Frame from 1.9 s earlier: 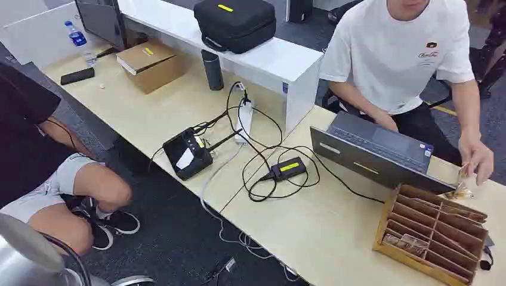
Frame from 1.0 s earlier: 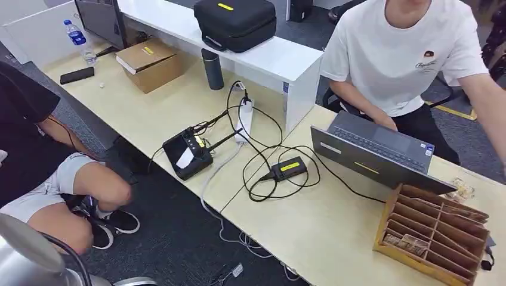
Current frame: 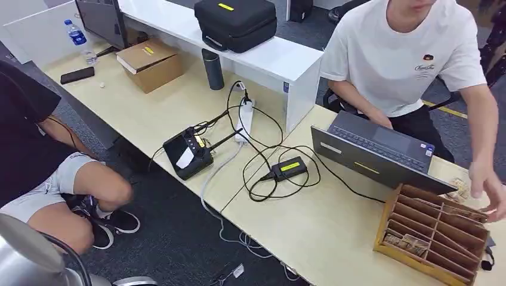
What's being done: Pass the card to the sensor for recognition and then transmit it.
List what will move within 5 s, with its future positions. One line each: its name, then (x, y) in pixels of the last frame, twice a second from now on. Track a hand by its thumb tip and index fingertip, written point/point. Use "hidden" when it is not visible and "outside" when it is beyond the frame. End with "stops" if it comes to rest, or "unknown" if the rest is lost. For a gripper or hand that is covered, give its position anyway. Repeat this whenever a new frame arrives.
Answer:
tan printed card: (412, 244) (412, 244) (412, 244) (412, 244) (412, 244) (412, 244) (444, 243) hidden hidden hidden (479, 194)
right hand of person in white shirt: (476, 196)/(482, 211) (471, 190)/(481, 204) (466, 184)/(481, 197) (466, 181)/(478, 191) (482, 184)/(473, 194) (423, 234)/(414, 246) (444, 231)/(432, 243) outside outside outside (490, 181)/(485, 190)
left hand of person in white shirt: (391, 126)/(391, 134) (401, 131)/(401, 138) (411, 135)/(411, 142) (424, 140)/(425, 147) (442, 152)/(446, 160) (435, 151)/(438, 159) stops
left hand of person in black shirt: outside outside outside outside (9, 213)/(21, 216) outside outside outside (9, 98)/(25, 107) (0, 106)/(8, 111) outside

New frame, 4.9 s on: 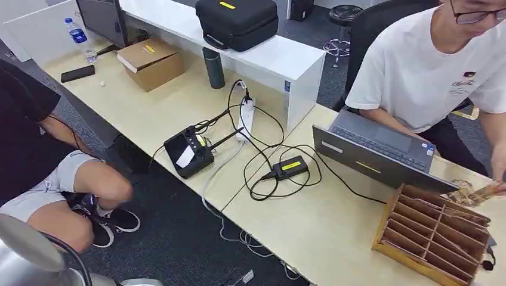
tan printed card: (482, 194) (470, 192) (475, 224) (464, 265) (455, 268) (453, 266) (453, 266) (453, 266) hidden hidden hidden
grey five-fingered robot hand: outside outside outside (403, 285)/(413, 277) (403, 285)/(413, 274) (426, 285)/(439, 271) (443, 285)/(459, 269) (441, 285)/(462, 258) (435, 285)/(459, 246) (431, 285)/(455, 248) (436, 283)/(465, 244)
right hand of person in white shirt: (495, 181)/(488, 190) (472, 183)/(474, 190) (488, 216)/(492, 225) (473, 260)/(463, 271) outside outside (494, 16)/(492, 4) outside (486, 260)/(486, 273) outside outside
left hand of person in white shirt: (433, 151)/(436, 159) (435, 151)/(438, 159) (437, 150)/(440, 158) (435, 149)/(437, 157) (434, 149)/(436, 157) (430, 143)/(431, 151) (426, 139)/(427, 147) (420, 138)/(422, 146) (410, 136)/(413, 144) stops
left hand of person in black shirt: outside outside (21, 144)/(40, 148) (33, 141)/(52, 145) (48, 149)/(65, 153) (55, 154)/(72, 158) (61, 153)/(78, 157) (68, 146)/(85, 150) (70, 143)/(87, 147) (85, 150)/(102, 156) (86, 150)/(103, 156)

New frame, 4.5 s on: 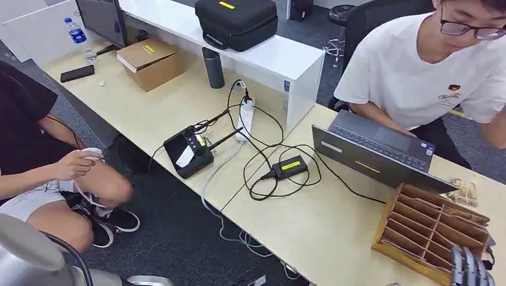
grey five-fingered robot hand: (431, 285)/(455, 248) (436, 283)/(465, 244) (441, 281)/(475, 240) (446, 279)/(481, 240) (447, 282)/(468, 257) (450, 283)/(466, 258) (434, 284)/(452, 255) (417, 281)/(439, 249) (407, 275)/(434, 238) (397, 269)/(429, 228) (395, 268)/(427, 227)
left hand of person in white shirt: (414, 137)/(416, 145) (413, 136)/(416, 144) (413, 135)/(415, 143) (413, 134)/(415, 142) (412, 134)/(414, 142) (413, 135)/(415, 143) (425, 136)/(425, 145) (431, 136)/(431, 146) (428, 137)/(429, 146) (425, 137)/(427, 146) (424, 137)/(425, 146)
left hand of person in black shirt: (85, 150)/(102, 156) (86, 150)/(103, 156) (87, 149)/(104, 156) (86, 148)/(103, 155) (80, 146)/(97, 152) (70, 137)/(88, 141) (64, 129)/(81, 133) (70, 129)/(87, 132) (83, 130)/(100, 134) (96, 131)/(112, 135) (96, 129)/(112, 133)

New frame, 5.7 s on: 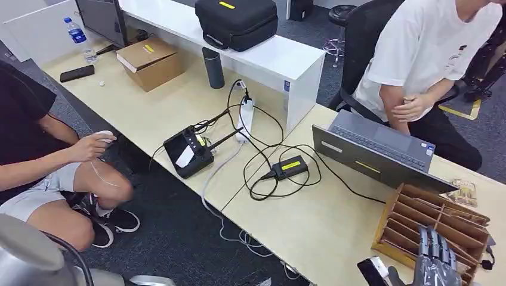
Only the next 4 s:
brown cardboard divider box: (432, 235) (432, 235) (432, 235) (432, 235) (426, 244) (429, 248) stops
tan printed card: hidden (451, 265) (453, 265) (453, 265) (447, 273) (428, 261) (429, 247) (455, 233) hidden
grey five-fingered robot hand: (391, 268)/(422, 227) (391, 271)/(421, 230) (391, 273)/(420, 231) (395, 265)/(411, 242) (403, 265)/(409, 250) (412, 262)/(417, 247) (433, 253)/(441, 236) (460, 240)/(468, 223) outside
right hand of person in white shirt: (405, 99)/(392, 110) (396, 83)/(388, 89) (414, 80)/(397, 82) (398, 122)/(393, 128) (421, 69)/(400, 77) (410, 95)/(393, 101) (409, 84)/(390, 87) (410, 117)/(406, 121) (493, 130)/(484, 136)
left hand of person in white shirt: (410, 136)/(410, 144) (400, 133)/(396, 141) stops
left hand of person in black shirt: (100, 134)/(116, 138) (100, 134)/(117, 138) (100, 134)/(118, 138) (97, 135)/(113, 140) (96, 137)/(112, 141) (82, 126)/(100, 131) (70, 118)/(88, 122) (64, 88)/(85, 92) (100, 61)/(119, 67)

